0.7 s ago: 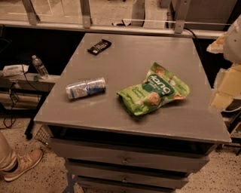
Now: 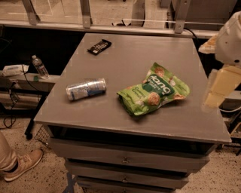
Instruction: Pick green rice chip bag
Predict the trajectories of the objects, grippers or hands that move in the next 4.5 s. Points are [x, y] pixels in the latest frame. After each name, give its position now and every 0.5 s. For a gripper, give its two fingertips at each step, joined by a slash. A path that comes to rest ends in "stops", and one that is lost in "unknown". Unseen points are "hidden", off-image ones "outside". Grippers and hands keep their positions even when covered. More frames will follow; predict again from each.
green rice chip bag: [153, 91] [153, 91] [153, 91] [153, 91] [153, 91] [153, 91] [153, 91] [150, 89] [154, 84] [157, 80]
robot gripper: [206, 110]/[199, 51] [187, 111]/[179, 57] [179, 111]/[169, 60] [175, 111]/[162, 60] [169, 110]/[152, 63] [164, 109]/[143, 67] [159, 109]/[139, 71] [152, 103]/[140, 79] [154, 96]/[145, 75] [157, 91]/[150, 70]

